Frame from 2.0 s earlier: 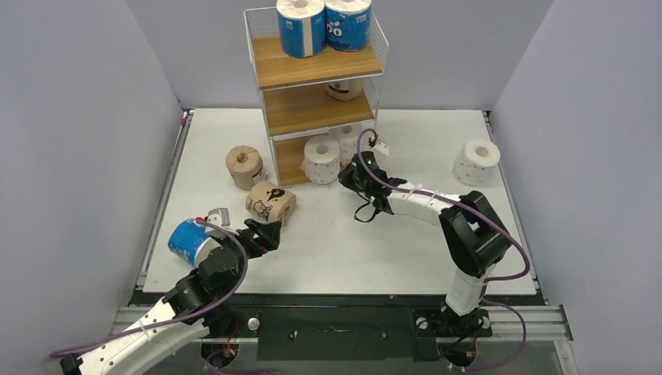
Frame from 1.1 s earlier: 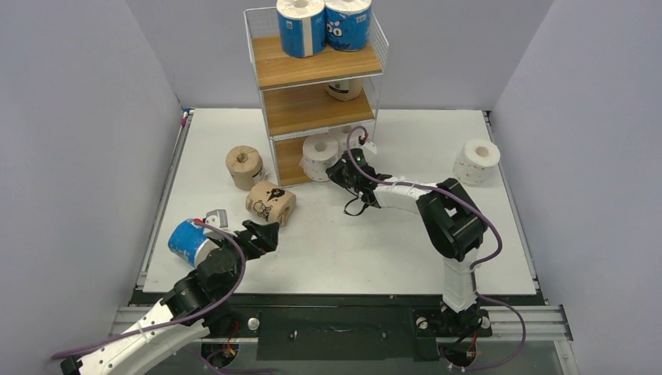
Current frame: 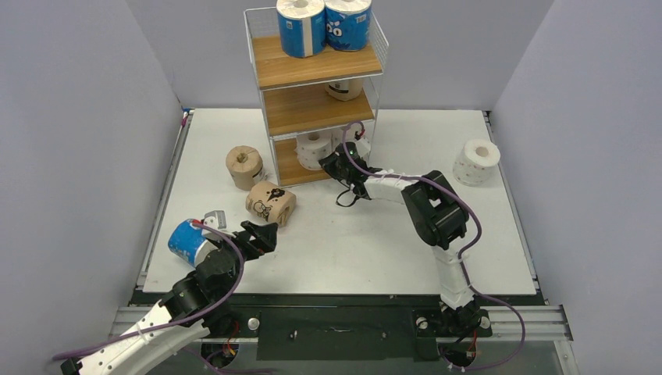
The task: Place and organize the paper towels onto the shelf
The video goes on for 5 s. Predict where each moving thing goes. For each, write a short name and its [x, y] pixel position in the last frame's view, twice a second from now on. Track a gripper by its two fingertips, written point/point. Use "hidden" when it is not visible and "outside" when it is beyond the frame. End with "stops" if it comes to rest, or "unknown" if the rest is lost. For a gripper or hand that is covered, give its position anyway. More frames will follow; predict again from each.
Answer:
robot's left gripper: [253, 230]/[276, 224] [253, 230]/[276, 223] [253, 230]/[276, 223] [253, 231]/[276, 224] [253, 231]/[276, 225] [253, 231]/[276, 225] [252, 230]/[276, 224] [251, 228]/[277, 219] [235, 227]/[261, 215] [231, 229]/[257, 218] [231, 231]/[256, 219]
robot's right gripper: [320, 161]/[320, 161] [319, 159]/[319, 159] [320, 159]/[320, 159] [318, 157]/[318, 157] [314, 156]/[314, 156] [316, 161]/[316, 162] [319, 170]/[326, 173] [330, 207]/[348, 208] [295, 205]/[304, 213] [278, 199]/[284, 208] [276, 205]/[284, 218]

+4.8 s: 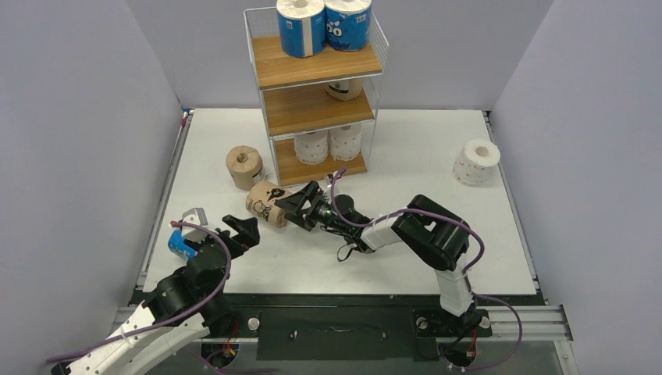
brown wrapped roll with cartoon print: [271, 204] [271, 204] [271, 204] [275, 205] [299, 209] [343, 215] [362, 230] stops
robot's left gripper: [231, 230]/[256, 218] [231, 232]/[256, 220] [230, 232]/[255, 220] [230, 233]/[256, 221] [233, 232]/[258, 220] [243, 232]/[268, 221] [256, 233]/[280, 223] [259, 232]/[283, 222] [264, 231]/[288, 222] stops
robot's right gripper: [276, 203]/[283, 215] [278, 204]/[286, 217] [277, 198]/[283, 208] [276, 201]/[279, 205] [299, 203]/[303, 205] [338, 220]/[344, 218] [356, 240]/[361, 236] [347, 232]/[369, 220] [384, 213]/[406, 220] [379, 219]/[394, 224] [374, 222]/[391, 228]

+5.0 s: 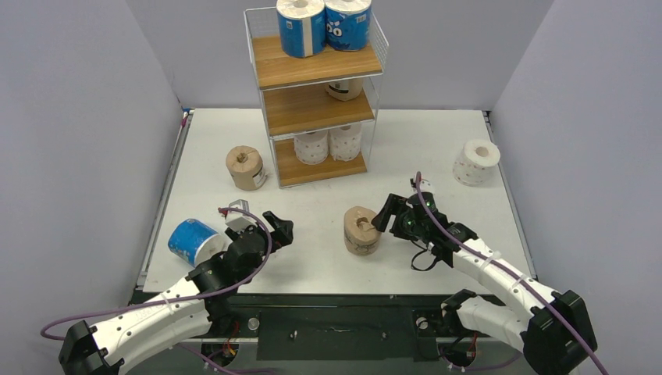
robot's right gripper: [373, 222]/[390, 228] [375, 213]/[397, 220] [367, 227]/[389, 230] [361, 223]/[383, 226] [361, 218]/[385, 222] [361, 219]/[383, 223] [357, 219]/[378, 223] [358, 219]/[382, 222] [363, 215]/[387, 218] [368, 216]/[386, 219] [363, 218]/[383, 221]

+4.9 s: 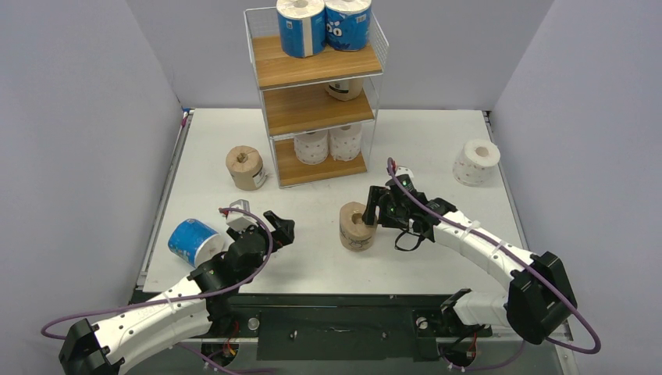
brown wrapped roll with cartoon print: [358, 226] [358, 226] [358, 226] [358, 225] [355, 202] [346, 166] [337, 142] [328, 128] [325, 118] [324, 112] [321, 111]
robot's left gripper: [269, 231]/[293, 222] [269, 231]/[293, 222] [269, 231]/[293, 223] [269, 232]/[293, 223] [272, 223]/[298, 216] [285, 188]/[314, 189] [306, 160]/[336, 172] [306, 142]/[336, 156] [307, 133]/[337, 146] [305, 127]/[336, 138] [301, 124]/[332, 132]
robot's right gripper: [363, 218]/[382, 221] [361, 211]/[382, 214] [361, 217]/[378, 219] [361, 221]/[370, 221] [362, 205]/[370, 205] [355, 161]/[362, 161] [344, 139]/[351, 140] [337, 126]/[344, 128] [332, 116]/[339, 119] [326, 110]/[336, 114] [320, 106]/[336, 113]

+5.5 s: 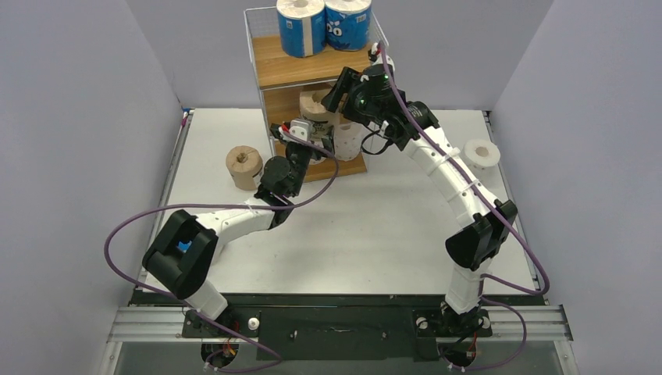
brown wrapped roll with cartoon print: [319, 110] [313, 107] [307, 105] [309, 105] [309, 105] [309, 103] [307, 95] [306, 91] [306, 92] [307, 89] [307, 85]
robot's left gripper: [300, 119]/[332, 125] [292, 109]/[324, 113] [292, 107]/[323, 110] [290, 106]/[322, 110] [304, 117]/[310, 117] [316, 124]/[316, 124] [318, 113]/[318, 113] [320, 109]/[320, 109] [302, 106]/[302, 106] [302, 103]/[302, 103] [306, 101]/[306, 101]
robot's right gripper: [323, 101]/[340, 109] [334, 97]/[351, 106] [345, 120]/[362, 128] [362, 140]/[378, 147] [368, 157]/[376, 160] [375, 171]/[382, 173] [382, 176]/[389, 177] [385, 176]/[393, 177] stops

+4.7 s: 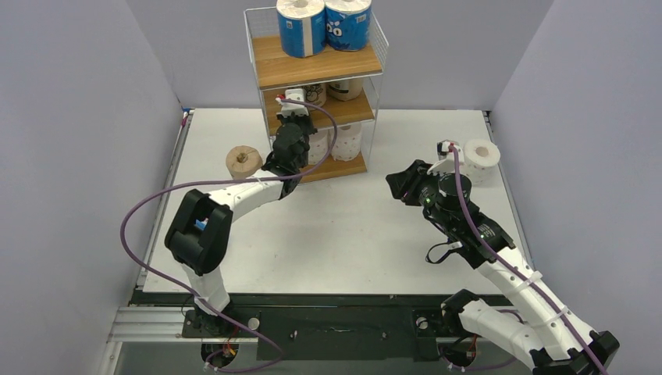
robot's left gripper: [303, 103]/[303, 103] [307, 101]/[307, 101] [309, 100]/[310, 100] [297, 105]/[319, 104] [272, 139]/[303, 141] [215, 176]/[243, 162] [218, 185]/[235, 161] [223, 178]/[240, 156] [228, 175]/[242, 161] stops
robot's right gripper: [387, 176]/[395, 178] [387, 179]/[395, 180] [388, 179]/[396, 180] [388, 179]/[396, 180] [388, 184]/[398, 186] [389, 198]/[406, 202] [390, 201]/[408, 205] stops

